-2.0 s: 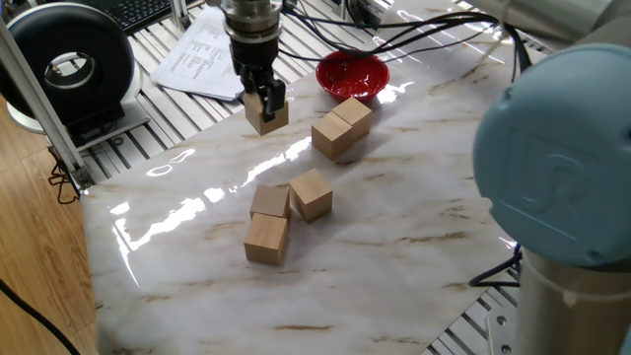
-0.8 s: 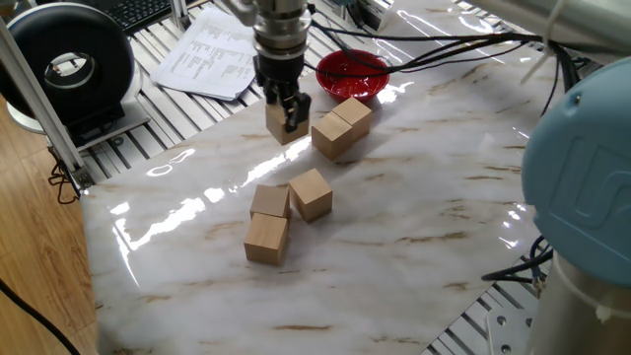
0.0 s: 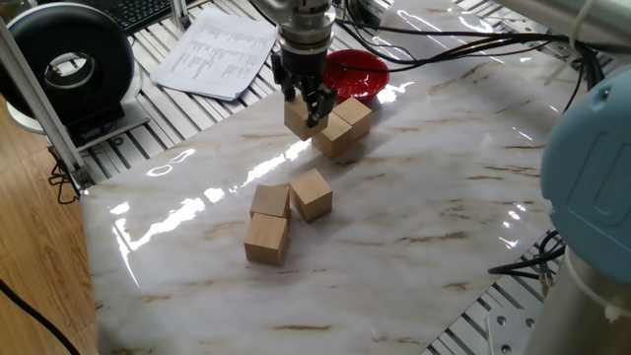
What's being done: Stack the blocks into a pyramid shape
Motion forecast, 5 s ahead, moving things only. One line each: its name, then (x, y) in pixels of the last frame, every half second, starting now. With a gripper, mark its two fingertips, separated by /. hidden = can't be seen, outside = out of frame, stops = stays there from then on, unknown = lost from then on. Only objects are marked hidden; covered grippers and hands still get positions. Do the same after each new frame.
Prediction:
wooden block: (306, 116) (305, 120) (304, 123) (304, 126) (304, 129) (304, 130) (304, 131) (305, 133) (307, 137) (310, 139) (310, 141)
gripper: (301, 119)/(300, 119) (300, 122)/(300, 121) (300, 125)/(300, 125) (299, 129)/(299, 128) (299, 130)/(299, 130) (299, 132)/(299, 132) (300, 133)/(299, 133) (299, 136)/(299, 135) (301, 138)/(301, 137) stops

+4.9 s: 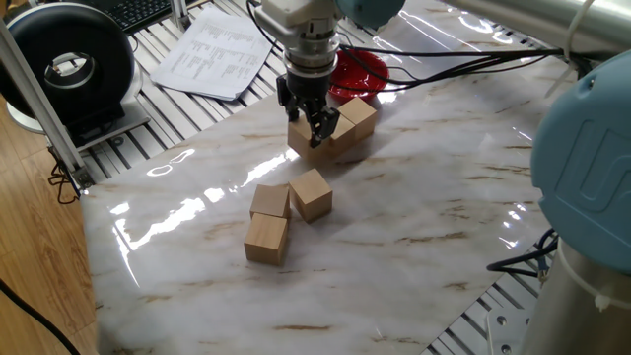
gripper: (303, 140)/(303, 139) (304, 141)/(303, 141) (308, 142)/(308, 141) (309, 144)/(308, 143) (308, 145)/(308, 145) (309, 146)/(309, 146) (308, 147)/(308, 146) (307, 147)/(306, 147) (306, 147)/(300, 141) (308, 154)/(298, 145) (311, 154)/(301, 145)

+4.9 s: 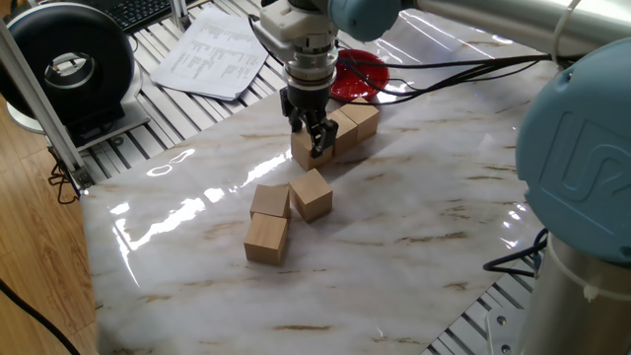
gripper: (311, 155)/(301, 145) (311, 154)/(299, 143) (313, 155)/(294, 138) (317, 155)/(296, 136) (320, 155)/(296, 134) (321, 153)/(297, 132) (317, 148)/(297, 130) (310, 144)/(296, 130) (298, 136)/(297, 136) (291, 139)/(291, 138) (284, 144)/(284, 143)

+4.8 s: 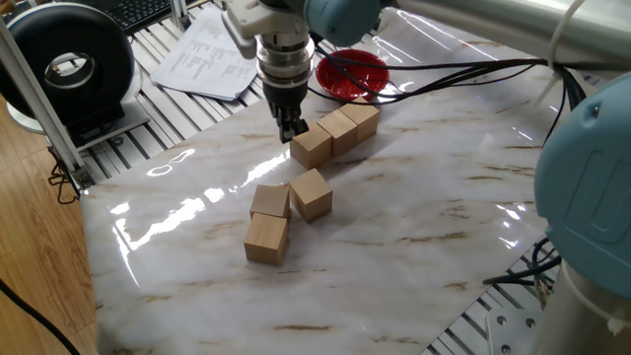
gripper: (286, 142)/(286, 141) (282, 145)/(282, 145) (281, 147)/(280, 146) (280, 148)/(279, 148) (283, 150)/(282, 150) (286, 151)/(286, 151) (288, 151)/(288, 151) (288, 152)/(288, 152) (286, 154)/(286, 153) (287, 155)/(287, 155) (291, 155)/(291, 154)

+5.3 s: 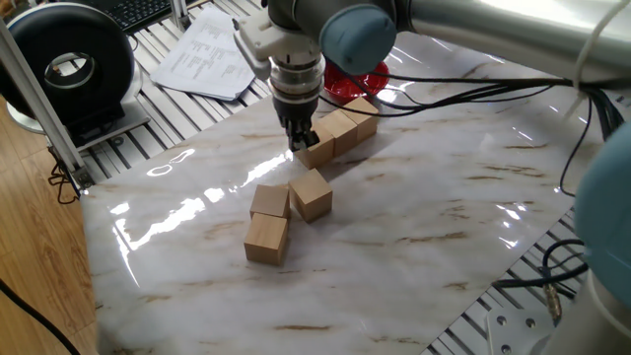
gripper: (295, 151)/(295, 150) (287, 163)/(286, 162) (285, 165)/(284, 165) (283, 165)/(283, 165) (286, 168)/(285, 168) (291, 160)/(291, 159) (289, 161)/(289, 161) (287, 163)/(287, 163) (295, 161)/(295, 161) (299, 166)/(296, 161) (301, 172)/(282, 147)

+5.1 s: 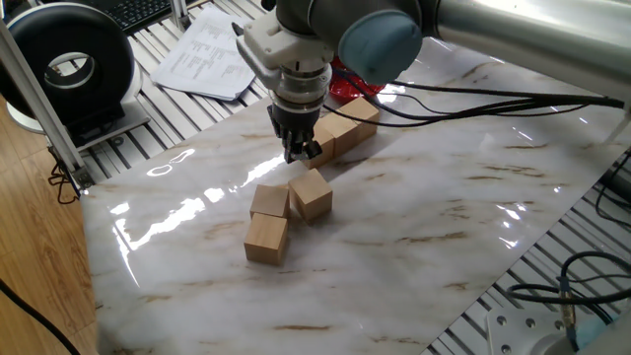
gripper: (303, 173)/(281, 145) (314, 176)/(285, 145) (319, 182)/(290, 151) (324, 186)/(296, 155) (322, 196)/(294, 164) (327, 200)/(298, 169) (326, 205)/(299, 174) (320, 203)/(304, 183) (319, 201)/(308, 186) (314, 191)/(314, 191) (311, 190)/(311, 190)

